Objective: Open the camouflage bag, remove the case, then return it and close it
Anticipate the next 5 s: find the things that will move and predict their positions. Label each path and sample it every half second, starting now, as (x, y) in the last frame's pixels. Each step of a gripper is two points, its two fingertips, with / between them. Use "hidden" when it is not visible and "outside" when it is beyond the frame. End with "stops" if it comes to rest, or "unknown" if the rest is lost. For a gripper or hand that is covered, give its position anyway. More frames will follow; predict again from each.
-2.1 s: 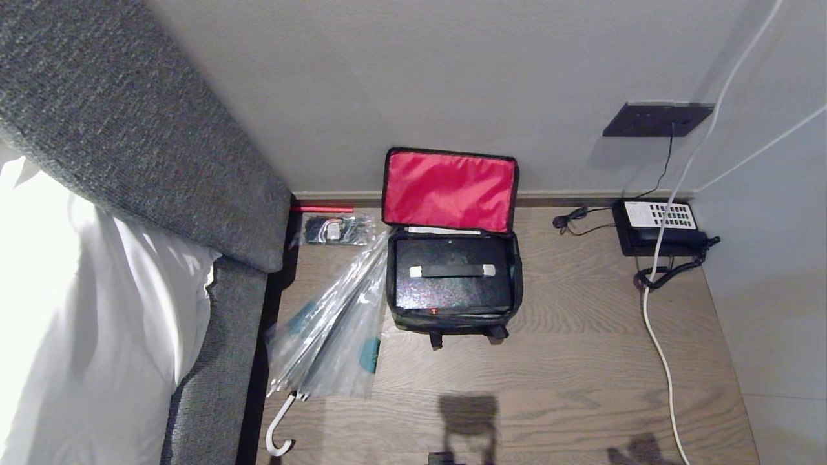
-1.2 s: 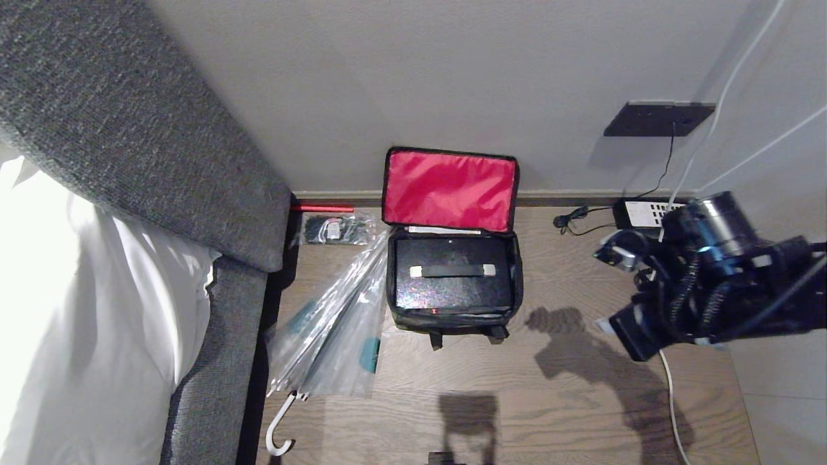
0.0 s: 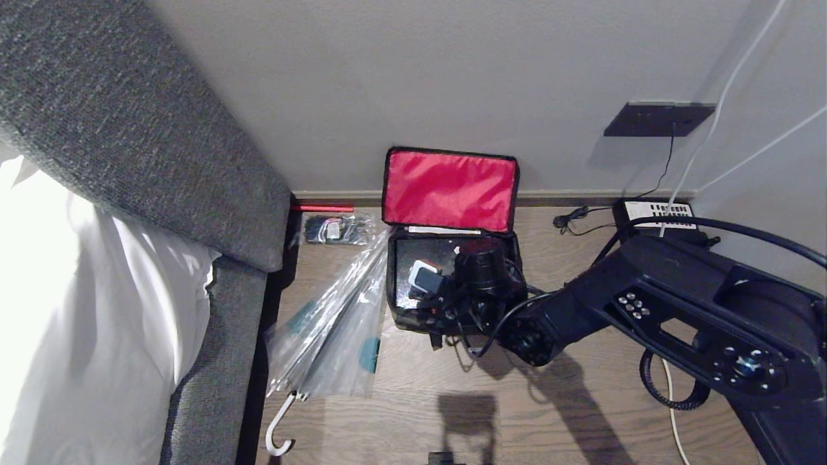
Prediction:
black robot gripper with white fingertips: (457, 248)/(448, 297) (458, 249)/(448, 297) (458, 251)/(447, 297) (461, 251)/(449, 296) (464, 246)/(452, 293) (457, 234)/(449, 282) (464, 220)/(457, 269) (471, 217)/(462, 267) (469, 226)/(462, 265) (466, 236)/(461, 263) (463, 245)/(459, 262)

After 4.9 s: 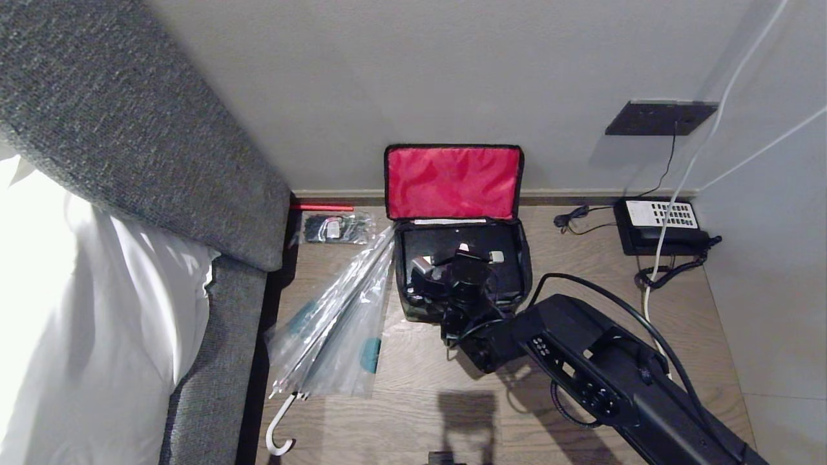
camouflage bag with red lining: (459, 239) (454, 248) (450, 257) (447, 264) stops
black case with handle: (463, 265) (457, 274) (452, 284) (448, 291) stops
black robot gripper with white fingertips: (464, 244)/(460, 261) (459, 254)/(455, 270) (454, 264)/(450, 278) (452, 269)/(446, 292) (474, 262)/(461, 307) (520, 249)/(504, 301) (667, 274)/(647, 324) (769, 350)/(740, 398) (789, 373)/(758, 420) (803, 393)/(772, 439) (716, 359)/(690, 403)

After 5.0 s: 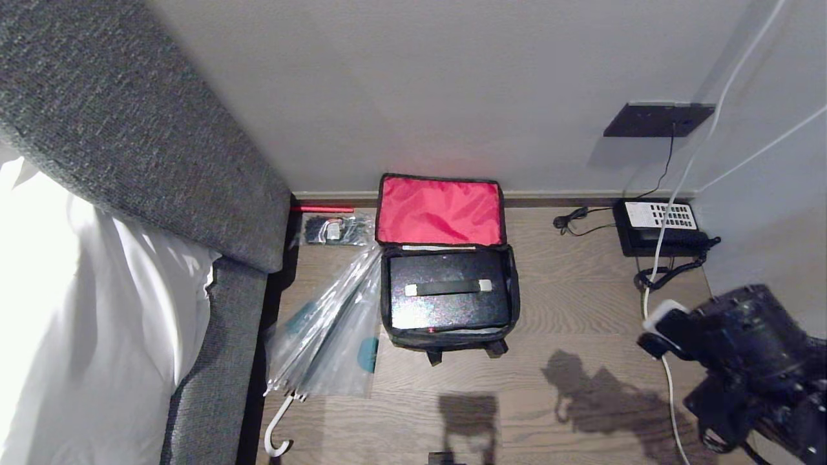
black case with handle: (448, 291) (448, 291) (448, 291) (448, 291) (448, 291) (448, 291) (448, 290) (448, 286) (447, 283) (451, 279) (457, 274)
black robot gripper with white fingertips: (716, 359)/(690, 403) (545, 291)/(528, 333) (455, 277)/(444, 321) (440, 272)/(428, 316) (447, 266)/(435, 311) (454, 259)/(441, 306) (459, 253)/(446, 300) (459, 245)/(447, 294) (460, 238)/(448, 287) (466, 232)/(453, 280) (476, 226)/(460, 274)

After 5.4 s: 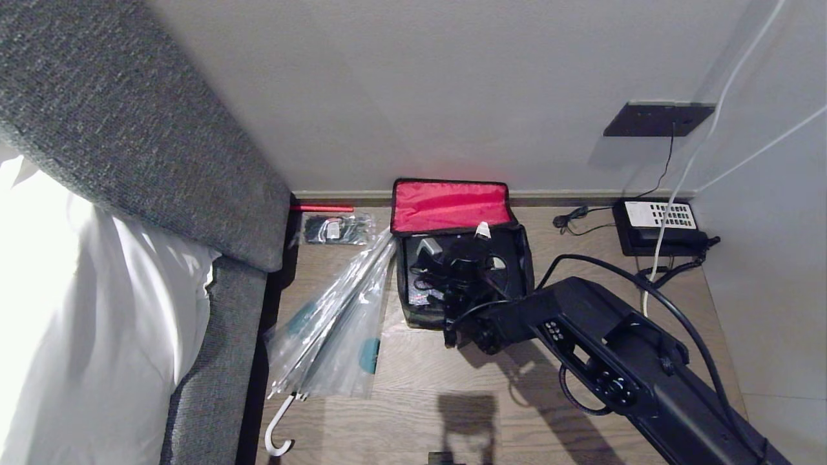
black case with handle: (463, 270) (460, 269) (458, 268) (456, 267) (456, 267) (456, 267) (456, 267) (458, 266) (462, 265) (467, 259) (454, 254)
black robot gripper with white fingertips: (485, 222)/(467, 269) (476, 220)/(464, 267) (467, 217)/(461, 266) (459, 215)/(459, 265) (462, 216)/(459, 266) (463, 219)/(459, 267) (461, 236)/(458, 263) (463, 244)/(459, 258) (467, 242)/(463, 256) (473, 233)/(467, 249) (461, 229)/(457, 244)

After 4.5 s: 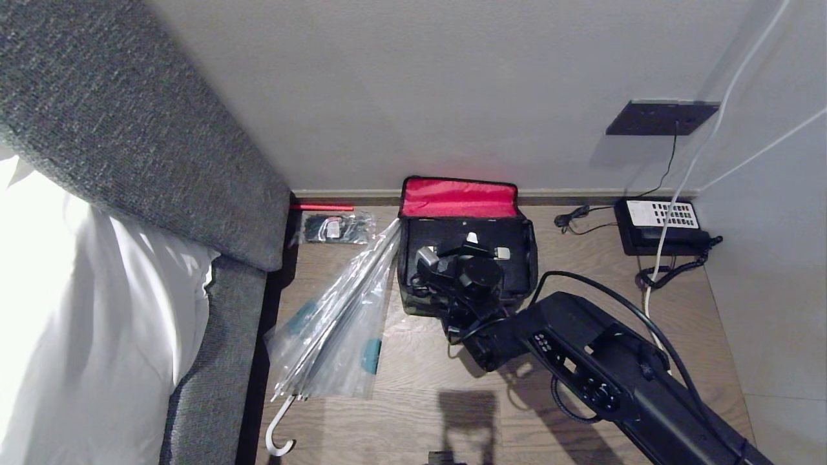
black case with handle: (468, 258) (454, 254) (457, 249) (457, 248) (457, 246) (457, 247) (452, 256) (452, 257) (455, 248) (459, 241) (457, 240)

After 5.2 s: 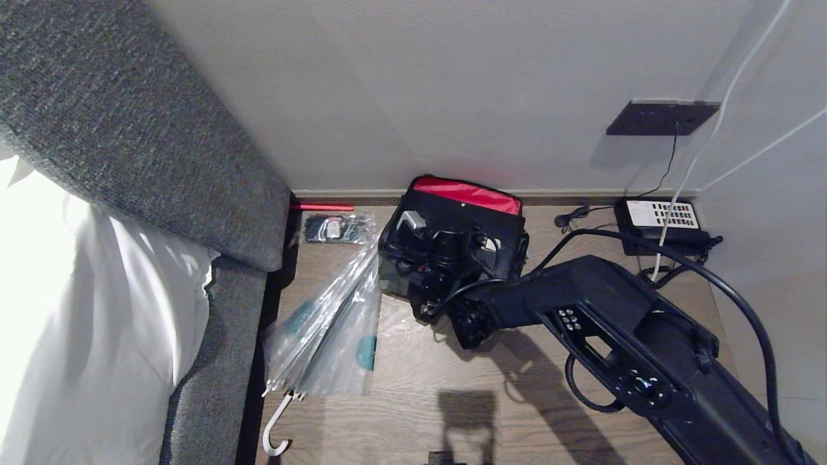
black case with handle: (455, 240) (454, 243) (454, 246) (453, 250) (450, 262) (447, 271) stops
black robot gripper with white fingertips: (461, 231)/(456, 243) (461, 230)/(456, 243) (460, 229)/(455, 243) (459, 231)/(454, 245) (455, 245)/(450, 259) (453, 260)/(448, 273) (452, 262)/(446, 280) (449, 256)/(436, 294) (452, 250)/(436, 294) (460, 244)/(443, 289) (465, 239)/(448, 284)

